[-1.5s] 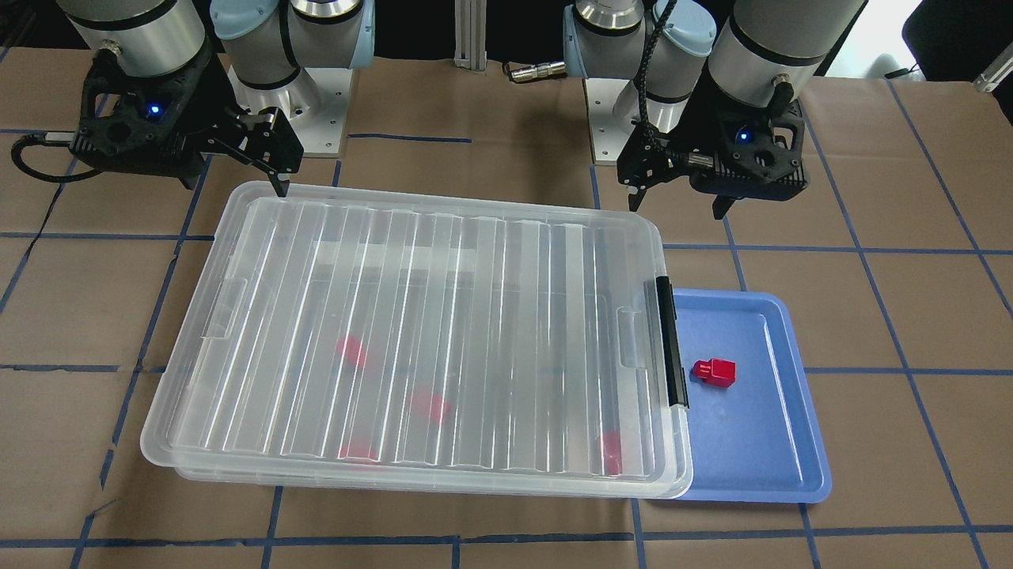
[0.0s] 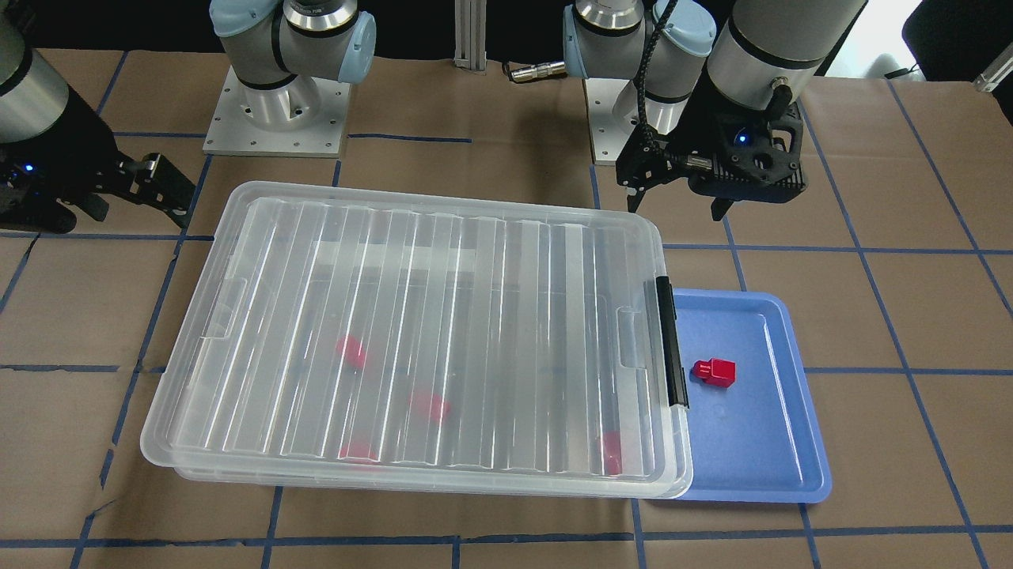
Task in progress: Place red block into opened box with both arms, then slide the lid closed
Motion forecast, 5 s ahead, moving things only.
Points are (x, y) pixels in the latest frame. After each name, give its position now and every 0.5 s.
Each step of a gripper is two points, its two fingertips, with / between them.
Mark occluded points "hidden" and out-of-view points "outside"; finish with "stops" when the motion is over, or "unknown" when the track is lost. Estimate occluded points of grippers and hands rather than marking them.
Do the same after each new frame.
clear ribbed plastic lid: (431, 333) (431, 333) (431, 333) (428, 333) (417, 332) (377, 330) (335, 327) (292, 324) (282, 324) stops
robot's right gripper: (188, 222)/(111, 215) (209, 257)/(143, 250) (221, 269)/(156, 264) (217, 279)/(151, 277) (205, 286)/(136, 289) (176, 284)/(102, 288) (129, 279)/(53, 281) (81, 274)/(3, 275) (55, 268)/outside (40, 257)/outside (92, 224)/(0, 213)

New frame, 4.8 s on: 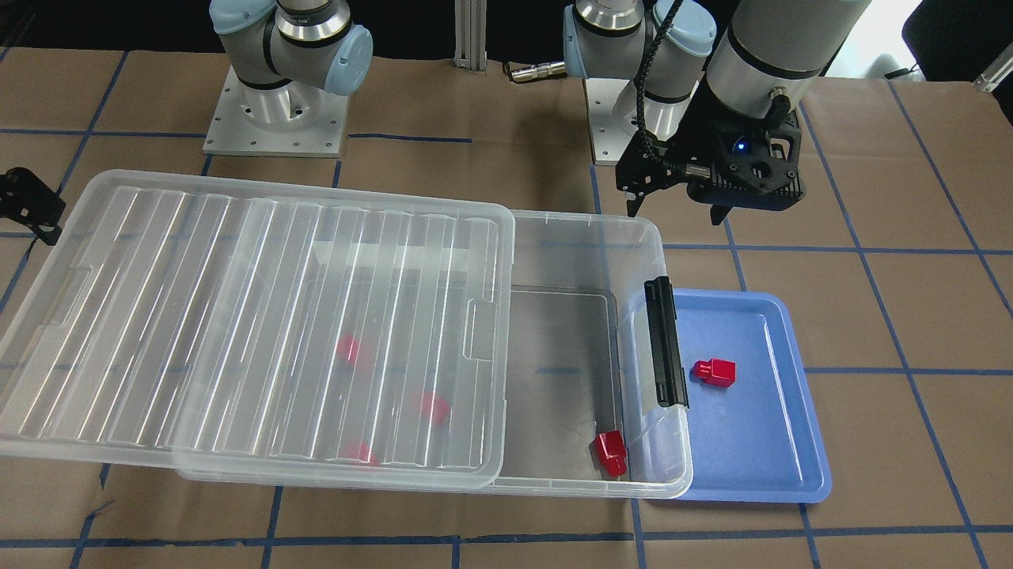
robot's left gripper: (709, 219)/(633, 212) (708, 219)/(632, 210) (705, 231)/(633, 201) (699, 236)/(649, 184) (735, 251)/(706, 192) (761, 287)/(742, 227) (749, 331)/(739, 276) (739, 366)/(730, 314) (726, 389)/(718, 339) (717, 386)/(712, 350) (715, 379)/(712, 360)
robot's right gripper: (53, 240)/outside (158, 216)/(66, 207) (246, 204)/(159, 197) (291, 199)/(206, 194) stops

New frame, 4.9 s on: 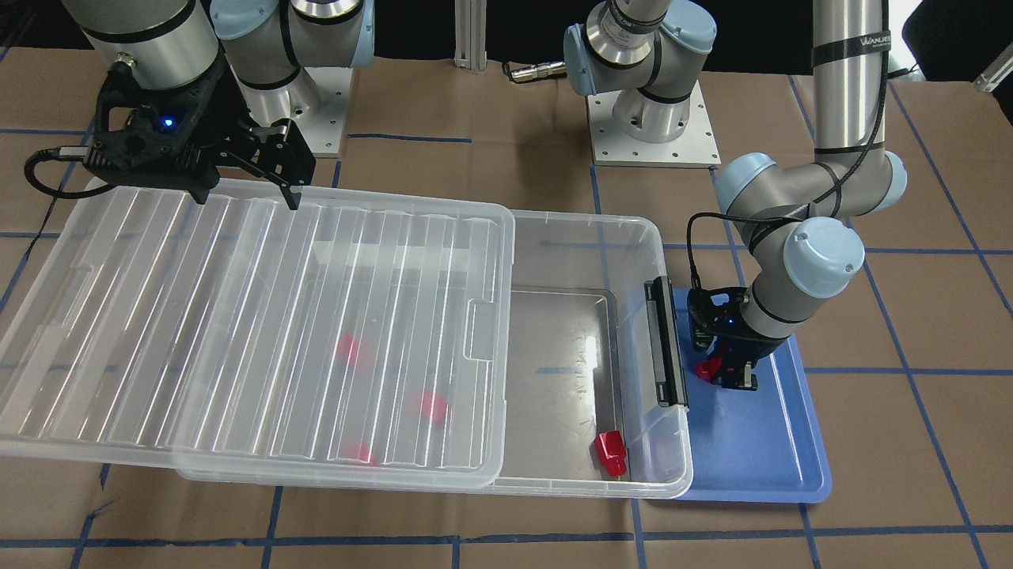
red block: (715, 371) (721, 320) (719, 278) (701, 255) (672, 249) (617, 289) (586, 321) (572, 346) (568, 351) stops
robot's left gripper: (714, 380)/(712, 360) (724, 349)/(721, 329) (722, 273)/(719, 252) (712, 244)/(709, 223) (677, 254)/(671, 233) (607, 297)/(604, 276) (585, 334)/(582, 314) (571, 356)/(570, 336) (569, 363)/(566, 334) (580, 360)/(574, 306) (605, 308)/(589, 249)

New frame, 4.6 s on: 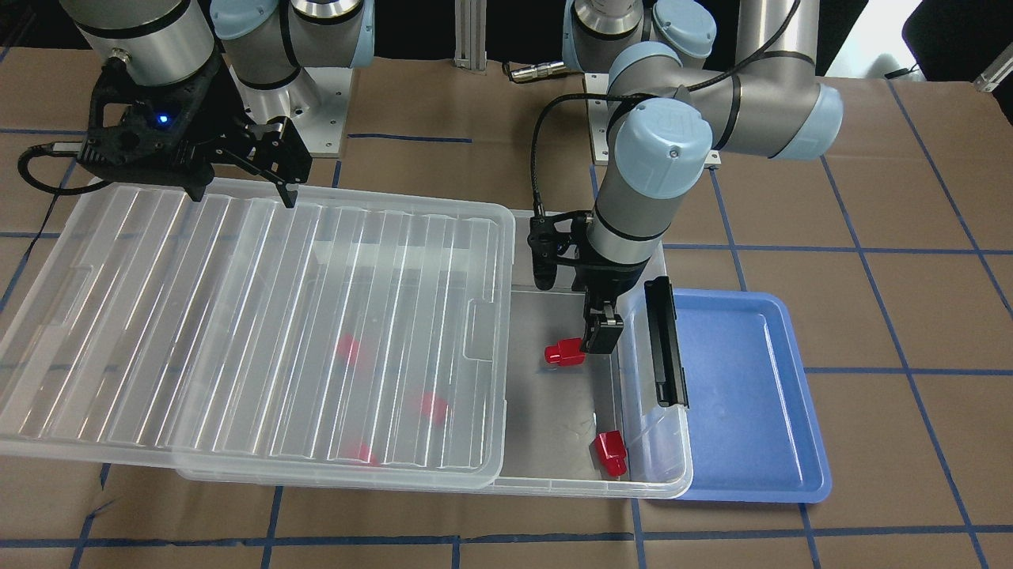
clear ribbed plastic lid: (274, 324) (274, 324) (274, 324) (274, 324) (274, 324) (274, 324) (274, 324) (281, 323) (294, 322) (309, 322) (322, 324)
robot's left gripper: (584, 352)/(577, 297) (611, 302)/(592, 243) (667, 266)/(611, 221) (715, 250)/(636, 226) (711, 234)/(630, 228) stops
robot's right gripper: (289, 201)/(205, 195) (263, 206)/(180, 198) (155, 215)/(72, 203) (40, 237)/outside outside (1, 282)/outside (15, 281)/outside (29, 281)/outside (58, 268)/outside (86, 268)/(22, 259) (99, 271)/(35, 265)

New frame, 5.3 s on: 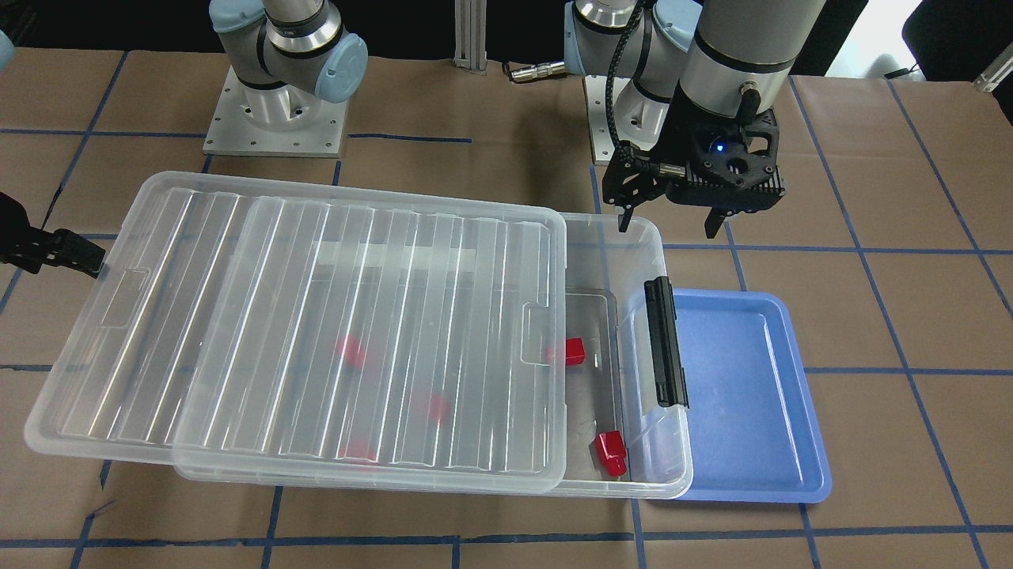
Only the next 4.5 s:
clear ribbed plastic lid: (329, 326) (349, 327) (369, 329) (388, 331) (408, 332) (427, 333) stops
robot's left gripper: (704, 234)/(625, 228) (710, 229)/(629, 223) (707, 226)/(626, 220) (683, 228)/(605, 218) (681, 229)/(603, 218) (697, 233)/(618, 225) (702, 236)/(623, 229) stops
robot's right gripper: (104, 273)/(41, 267) (124, 277)/(61, 270) (141, 275)/(80, 269) (161, 276)/(100, 269) (181, 277)/(122, 269) (203, 277)/(143, 271) (184, 271)/(119, 265) (208, 225)/(131, 219) (294, 194)/(215, 185) (291, 192)/(210, 182)

